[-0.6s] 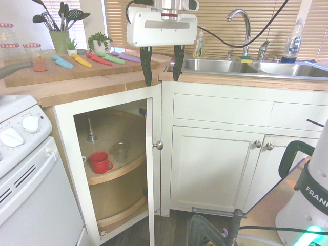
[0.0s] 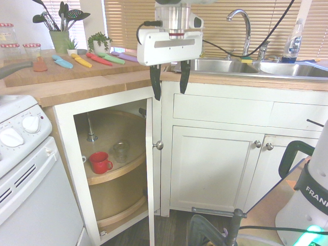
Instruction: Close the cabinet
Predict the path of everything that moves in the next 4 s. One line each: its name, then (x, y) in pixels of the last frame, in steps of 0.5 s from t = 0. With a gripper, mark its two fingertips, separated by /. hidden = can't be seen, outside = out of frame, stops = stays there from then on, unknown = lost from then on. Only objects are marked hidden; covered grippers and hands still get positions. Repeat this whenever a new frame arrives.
white cabinet door with silver knob: (151, 178) (151, 178) (151, 178) (151, 178) (151, 178) (151, 178) (147, 178) (135, 177) (122, 170)
robot gripper: (158, 100)/(182, 94) (160, 115)/(178, 105) (162, 129)/(174, 116) (162, 131)/(172, 119) (165, 129)/(170, 122) (166, 128)/(168, 125) (153, 129)/(155, 127) (137, 132)/(140, 130) (120, 121)/(122, 120)

